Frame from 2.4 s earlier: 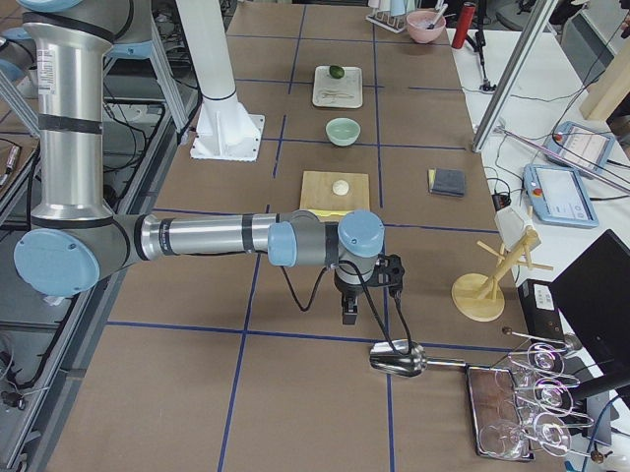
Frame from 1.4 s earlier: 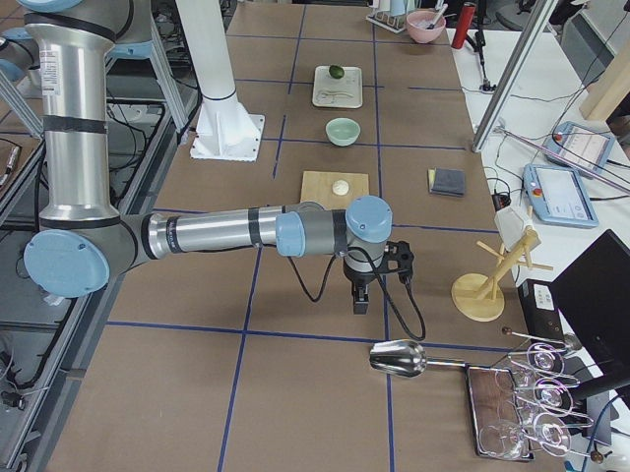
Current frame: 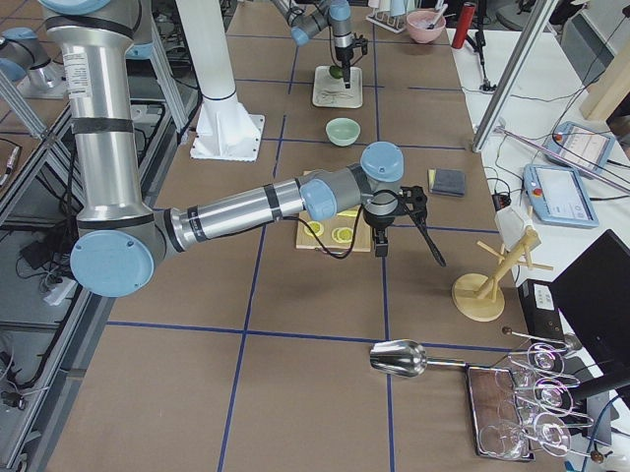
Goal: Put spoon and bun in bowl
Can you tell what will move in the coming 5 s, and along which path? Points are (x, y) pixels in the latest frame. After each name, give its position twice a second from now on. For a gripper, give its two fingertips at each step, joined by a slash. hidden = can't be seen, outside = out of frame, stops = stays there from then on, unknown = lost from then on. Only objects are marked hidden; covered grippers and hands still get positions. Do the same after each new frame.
white spoon: (338, 94) (338, 94) (338, 94) (338, 94) (338, 94) (341, 91) (354, 79) (361, 71) (361, 71) (359, 78) (357, 93)
robot's left gripper: (348, 76)/(348, 86) (345, 85)/(344, 95) (344, 88)/(343, 97) (343, 91)/(343, 96) (342, 91)/(342, 92) (348, 80)/(348, 81) (361, 72)/(361, 72) (362, 72)/(363, 73) (362, 72)/(363, 73) (361, 77)/(361, 77) (361, 89)/(362, 89)
robot's right gripper: (376, 225)/(379, 254) (375, 205)/(378, 234) (375, 195)/(376, 223) (375, 192)/(377, 220) (375, 184)/(377, 211) (364, 171)/(364, 194) (342, 171)/(342, 191) (337, 177)/(336, 196) (339, 178)/(339, 195) (341, 181)/(341, 192) (347, 181)/(347, 184)

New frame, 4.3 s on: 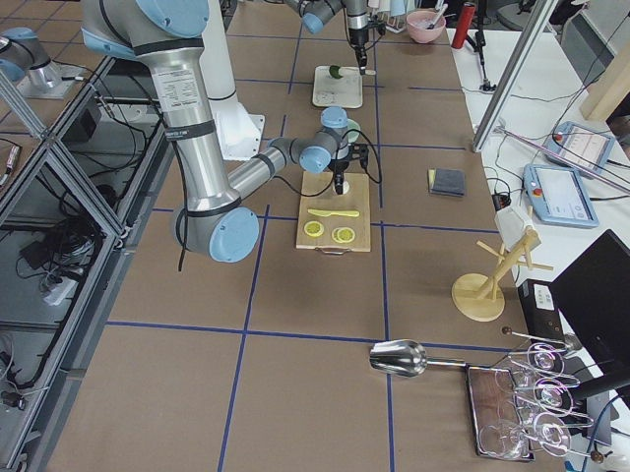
white bun: (341, 187) (348, 183) (356, 179) (358, 178) (359, 175) (360, 164) (359, 152) (353, 139) (347, 127) stops
white spoon: (360, 72) (358, 87) (355, 100) hidden hidden hidden hidden hidden (349, 127) stops
robot's left gripper: (362, 73)/(362, 74) (361, 85)/(362, 86) (358, 100)/(358, 101) (352, 114)/(353, 114) (351, 118)/(352, 118) (348, 111)/(356, 116) (359, 91)/(364, 98) (368, 65)/(371, 74) (374, 50)/(376, 59) (376, 45)/(379, 54) (378, 41)/(379, 51)
robot's right gripper: (339, 180)/(340, 194) (344, 183)/(344, 187) (352, 178)/(352, 181) (357, 177)/(357, 179) (357, 176)/(357, 179) (358, 174)/(358, 176) (357, 152)/(357, 155) (347, 131)/(347, 133) (344, 124)/(344, 127) (346, 113)/(346, 125) (347, 107)/(346, 125)

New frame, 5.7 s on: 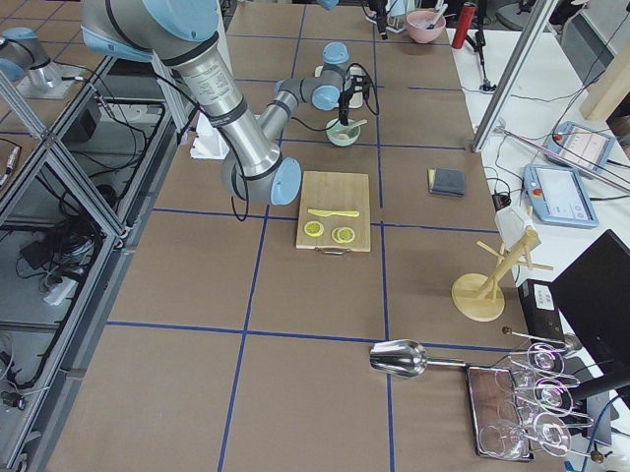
robot's left gripper: (384, 29)/(383, 40) (386, 11)/(384, 23) outside/(376, 9) outside outside outside outside outside stops
robot's right gripper: (347, 106)/(346, 124) (347, 106)/(346, 124) (350, 110)/(351, 127) (359, 140)/(364, 160) (362, 198)/(371, 223) (359, 261)/(369, 293) (359, 278)/(367, 311) (356, 287)/(362, 321) stops

